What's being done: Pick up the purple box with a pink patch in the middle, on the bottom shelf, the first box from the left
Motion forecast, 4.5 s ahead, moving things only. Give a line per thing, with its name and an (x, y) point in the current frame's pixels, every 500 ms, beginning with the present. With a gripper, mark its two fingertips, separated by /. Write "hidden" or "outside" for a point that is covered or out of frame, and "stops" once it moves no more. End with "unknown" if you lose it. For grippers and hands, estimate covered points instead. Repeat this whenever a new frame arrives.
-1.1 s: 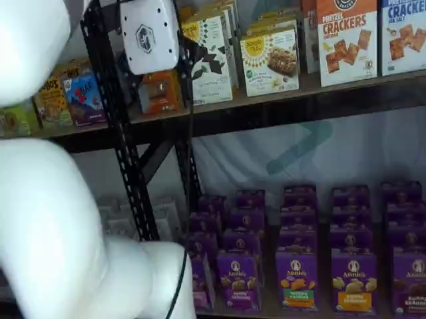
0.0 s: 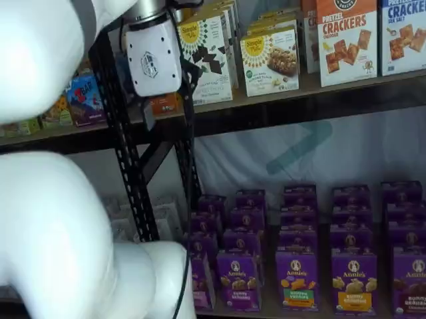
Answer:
gripper: (152, 124)/(188, 121) (155, 151)/(190, 149) (163, 173)/(196, 173) (167, 207)/(198, 209) (173, 243)/(203, 245) (174, 268)/(202, 270) (174, 281)/(199, 282) (175, 284)/(200, 286) (182, 278)/(206, 280) (187, 269)/(210, 270)

